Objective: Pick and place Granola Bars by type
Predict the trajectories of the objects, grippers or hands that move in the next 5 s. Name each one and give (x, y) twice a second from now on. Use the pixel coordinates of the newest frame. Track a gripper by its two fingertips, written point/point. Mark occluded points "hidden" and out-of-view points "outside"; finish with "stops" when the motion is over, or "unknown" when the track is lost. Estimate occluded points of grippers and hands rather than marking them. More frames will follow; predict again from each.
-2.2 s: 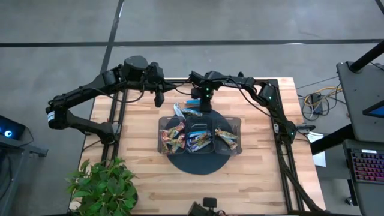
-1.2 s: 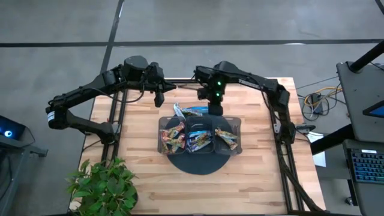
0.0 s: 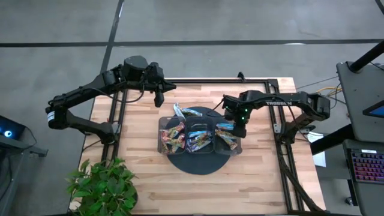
robot's left gripper: (175, 86)/(175, 86) (175, 86)/(175, 86) (175, 86)/(175, 86) (175, 86)/(175, 86) (171, 93)/(171, 93) (173, 89)/(175, 97) (177, 95)/(176, 103) (175, 94)/(177, 102) (173, 96)/(181, 98) (173, 102)/(181, 101) (173, 107)/(180, 106)
robot's right gripper: (235, 130)/(236, 129) (234, 131)/(234, 127) (224, 123)/(225, 119) (220, 107)/(220, 107) (225, 103)/(225, 103) stops

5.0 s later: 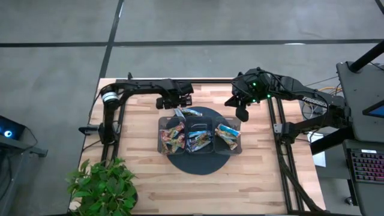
blue and silver granola bar: (179, 112) (179, 112) (178, 112) (179, 111) (179, 110) (180, 110) (180, 110) (180, 110) (179, 110) (182, 102) (196, 88)
robot's left gripper: (173, 107)/(180, 106) (172, 110)/(180, 109) (175, 110)/(179, 110) (179, 105)/(182, 105) (179, 100)/(182, 100) (180, 101)/(183, 101) (179, 101)/(184, 101) (179, 103)/(184, 104) (179, 105)/(181, 106) (183, 100)/(183, 100) (200, 83)/(201, 83)

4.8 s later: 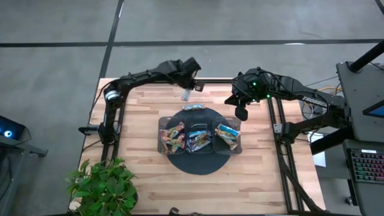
blue and silver granola bar: (187, 92) (211, 92) (227, 110) (227, 125) (224, 127) (224, 128) (224, 131) (223, 134) (222, 145) stops
robot's left gripper: (191, 87)/(191, 87) (216, 86)/(217, 86) (235, 105)/(236, 106) (233, 122)/(234, 123) (230, 124)/(230, 125) (230, 127)/(231, 128) (230, 125)/(231, 129) (230, 129)/(231, 133) (231, 127)/(232, 133) (224, 114)/(224, 114) (193, 95)/(193, 95)
robot's right gripper: (225, 103)/(225, 102) (240, 98)/(240, 98) (259, 99)/(259, 99) (257, 99)/(257, 99) (253, 99)/(253, 99) (252, 99)/(252, 99) (252, 99)/(252, 99) (251, 99)/(251, 99) (251, 98)/(251, 98) (240, 92)/(240, 92) (226, 84)/(226, 83)

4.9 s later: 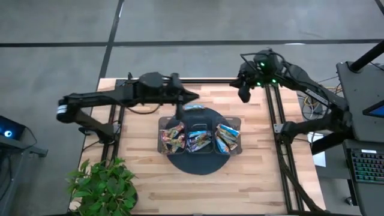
robot's left gripper: (200, 96)/(200, 96) (175, 91)/(175, 91) (172, 92)/(172, 92) (172, 92)/(172, 92) stops
robot's right gripper: (230, 84)/(230, 84) (216, 85)/(217, 80) (203, 87)/(203, 79) (200, 100)/(199, 93) (197, 105)/(196, 98) (197, 109)/(196, 102) (197, 108)/(197, 102) (197, 109)/(197, 102) (197, 106)/(196, 99) (201, 109)/(200, 102) (200, 110)/(199, 103)

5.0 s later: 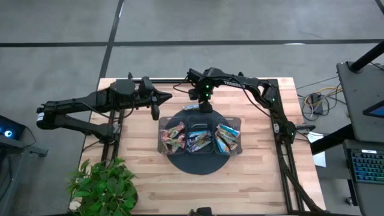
robot's right gripper: (200, 110)/(199, 103) (203, 109)/(202, 103) (217, 109)/(216, 102) (221, 110)/(223, 103) (225, 102)/(226, 96) (224, 92)/(224, 89) (213, 92)/(212, 88) (207, 95)/(206, 90) (207, 98)/(205, 93) (205, 103)/(203, 98) (202, 107)/(200, 101)

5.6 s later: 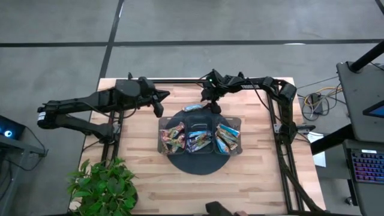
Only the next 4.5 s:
blue and silver granola bar: (193, 107) (193, 107) (193, 107) (193, 107) (194, 106) (196, 104) (199, 104) (205, 106) (214, 114) (221, 121)
robot's right gripper: (202, 108)/(200, 102) (202, 109)/(201, 104) (201, 109)/(199, 103) (199, 110)/(198, 104) (200, 109)/(199, 105) (199, 106)/(199, 105) (206, 102)/(205, 101) (213, 104)/(212, 103) (226, 118)/(225, 117) (232, 125)/(232, 124)

